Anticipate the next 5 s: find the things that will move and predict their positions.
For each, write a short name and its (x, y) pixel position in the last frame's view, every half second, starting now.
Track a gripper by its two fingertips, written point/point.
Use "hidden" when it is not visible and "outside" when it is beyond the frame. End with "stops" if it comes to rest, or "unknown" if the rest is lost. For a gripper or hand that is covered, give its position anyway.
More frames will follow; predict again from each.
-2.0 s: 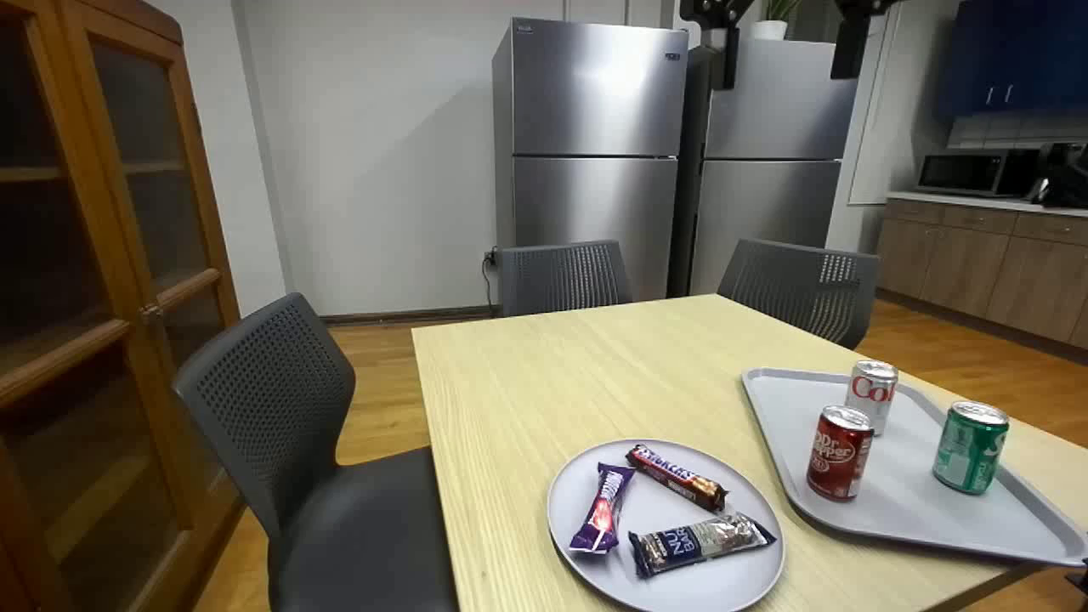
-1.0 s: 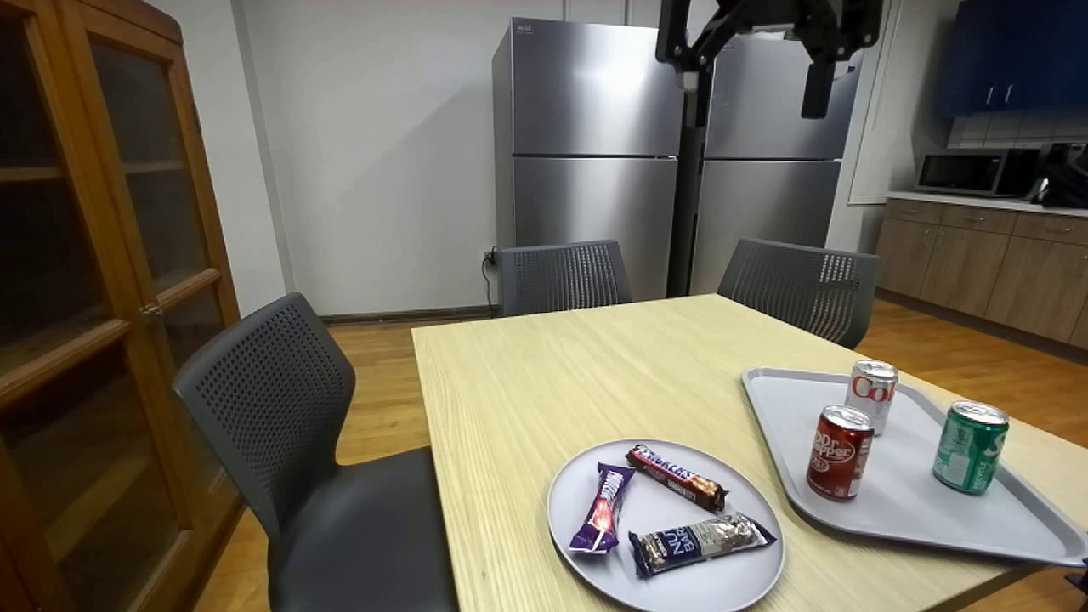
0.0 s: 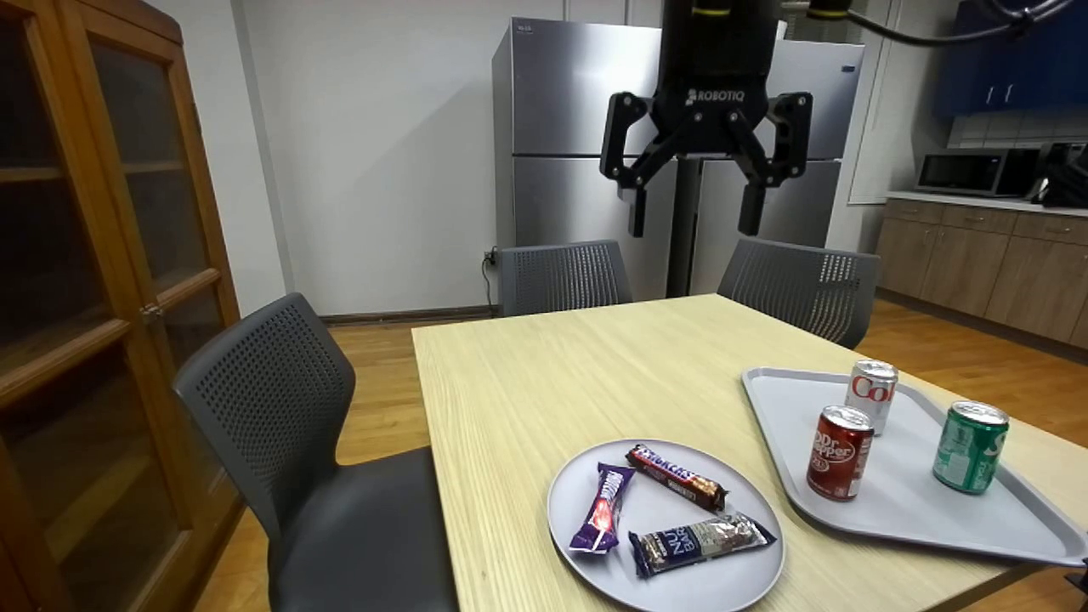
gripper: (740, 232)/(640, 235) (722, 281)/(618, 281) (701, 341)/(600, 338) (696, 395)/(598, 392) (693, 427)/(600, 425) (680, 455)/(591, 453) (679, 481)/(591, 478) (667, 473)/(581, 469) (666, 473)/(581, 469) (671, 472)/(589, 467) (662, 481)/(585, 473)

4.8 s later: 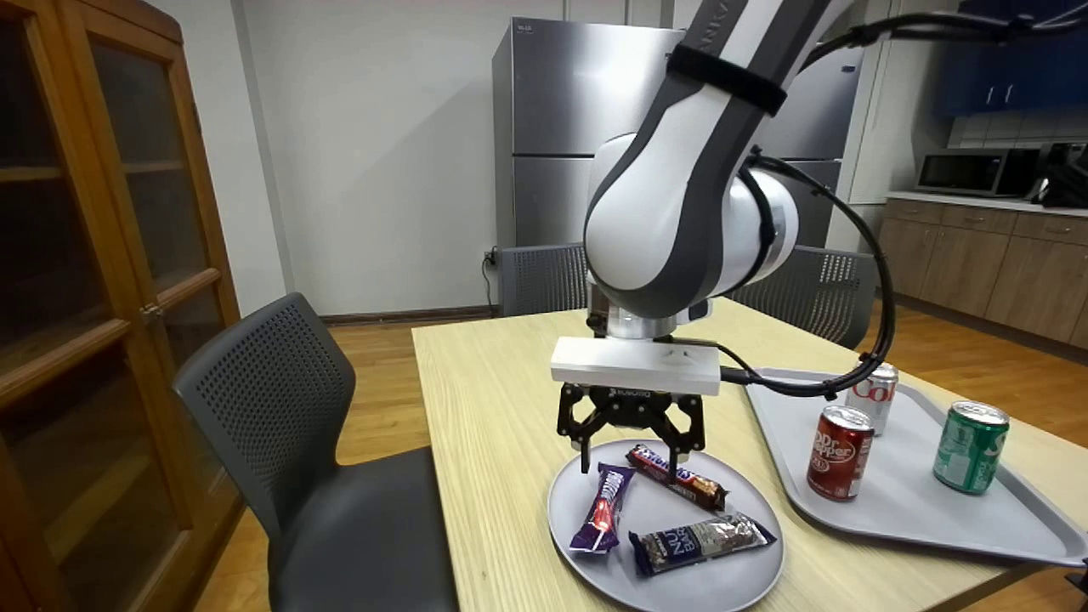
purple candy bar: (602, 508) (602, 508) (602, 508) (601, 508) (601, 508) (594, 500) (576, 474) (558, 447) (536, 431) (521, 437) (508, 445)
gripper: (668, 476)/(589, 470) (654, 485)/(579, 478) (647, 489)/(574, 483) (645, 494)/(573, 488) (638, 503)/(582, 498) (618, 503)/(601, 501) (604, 486)/(592, 485) (580, 452)/(568, 451) (550, 430)/(539, 430) (530, 436)/(519, 436) (529, 438)/(507, 439)

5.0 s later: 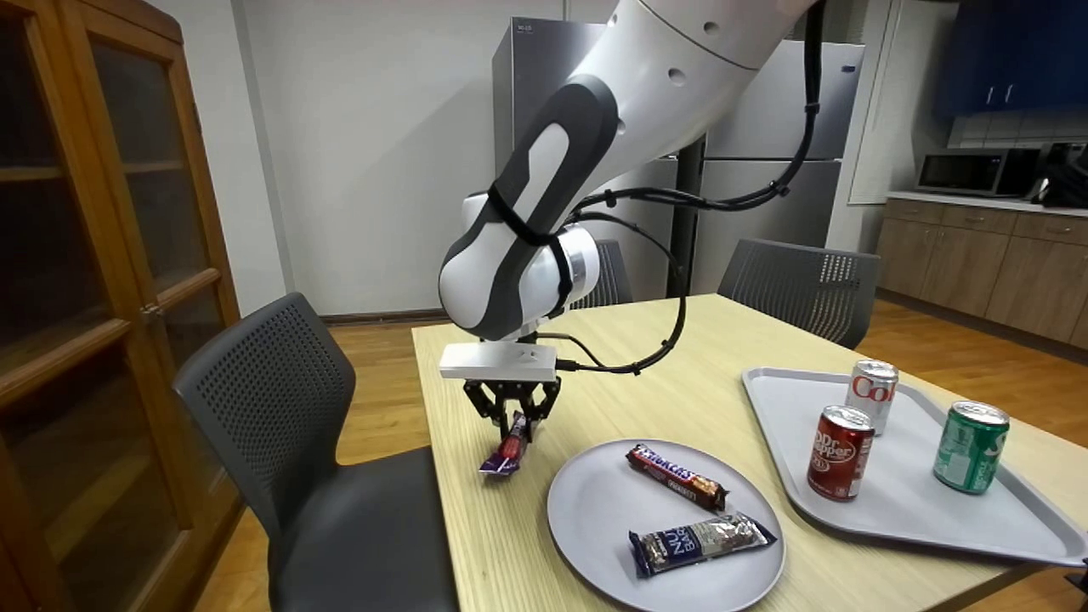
gripper: (529, 438)/(507, 439) (544, 422)/(490, 422) (578, 413)/(518, 414) (627, 420)/(565, 427) (671, 434)/(609, 452) (693, 446)/(634, 470) (698, 454)/(644, 480) (696, 456)/(645, 483) (683, 467)/(656, 483) (673, 474)/(665, 478) (656, 453)/(649, 456)

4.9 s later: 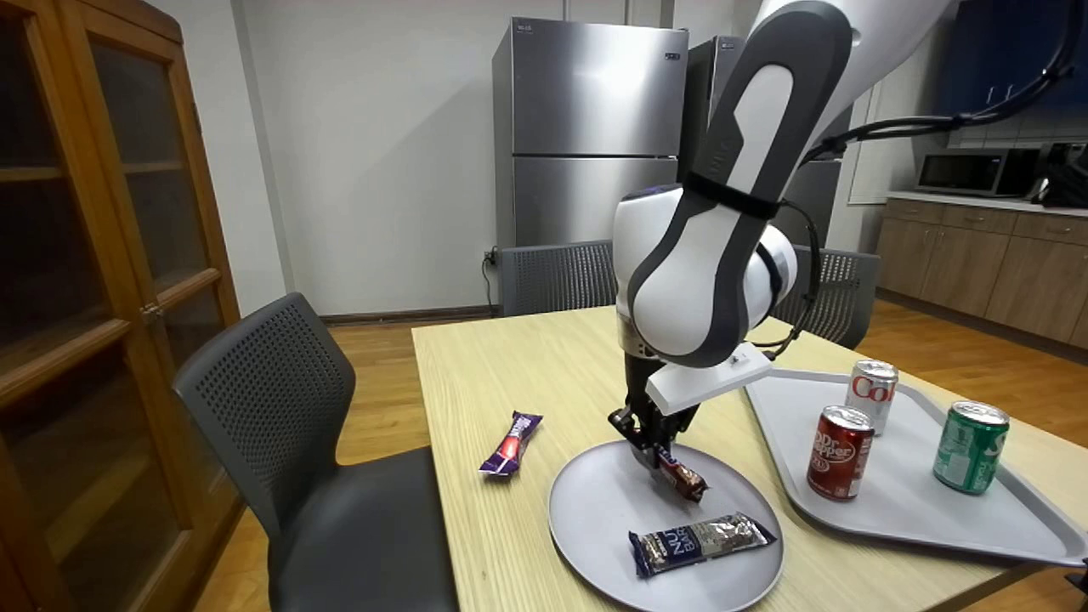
brown Snickers bar: (672, 468) (647, 437) (624, 409) (609, 391) (593, 396) (579, 403) (573, 406) (569, 415) stops
gripper: (662, 460)/(655, 464) (637, 430)/(630, 433) (614, 399)/(607, 402) (602, 384)/(596, 387) (589, 393)/(583, 395) (577, 401)/(570, 404) (572, 406)/(565, 408) (575, 392)/(544, 403) (574, 367)/(526, 385) (565, 358)/(517, 379) (584, 370)/(534, 393)

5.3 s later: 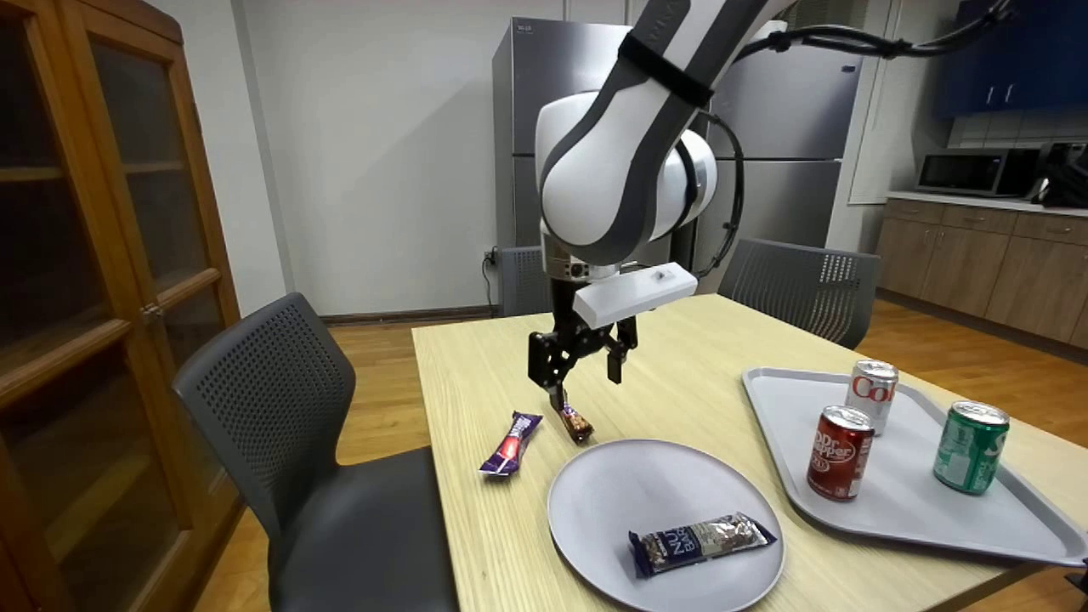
nut bar in dark blue wrapper: (700, 542) (700, 542) (700, 542) (700, 542) (700, 542) (700, 541) (699, 540) (697, 536) (684, 504) (666, 464) (655, 434)
gripper: (610, 380)/(560, 407) (642, 421)/(596, 454) (666, 455)/(627, 496) (672, 472)/(644, 522) (675, 496)/(661, 554) (681, 510)/(672, 570) (687, 516)/(680, 576) (684, 528)/(681, 556) (677, 502)/(676, 518) (653, 455)/(650, 470) (635, 427)/(629, 439)

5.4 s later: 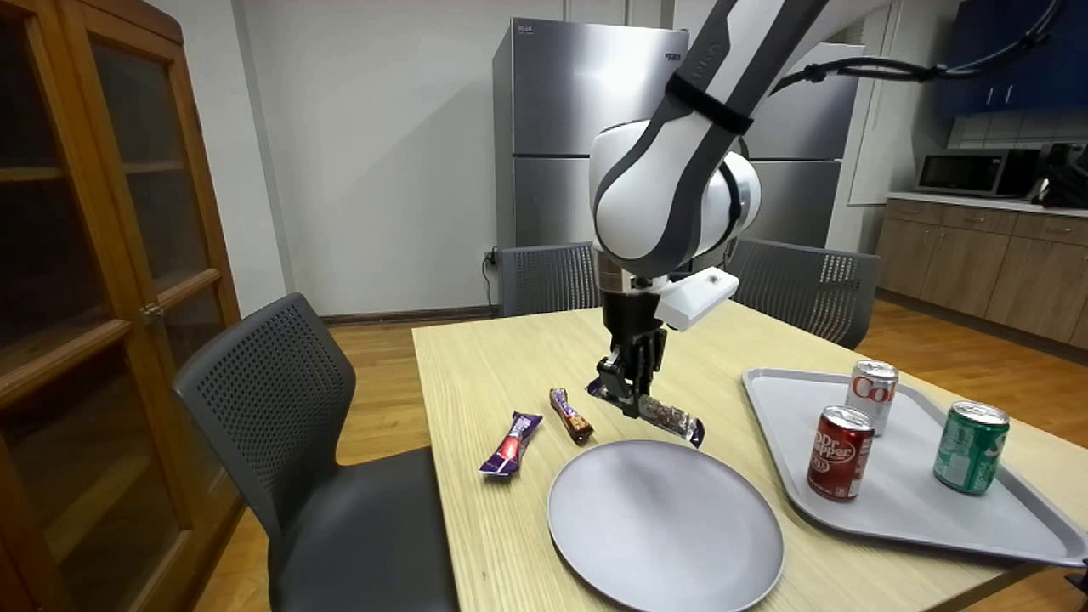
nut bar in dark blue wrapper: (646, 410) (641, 407) (624, 405) (613, 393) (609, 393) (605, 411) stops
gripper: (640, 406)/(632, 415) (638, 403)/(627, 408) (621, 401)/(607, 405) (611, 390)/(597, 392) (609, 391)/(595, 392) (616, 397)/(592, 397) (626, 392)/(577, 391) (632, 384)/(582, 384) (670, 374)/(616, 374) (737, 377)/(678, 378) (801, 390)/(735, 390)

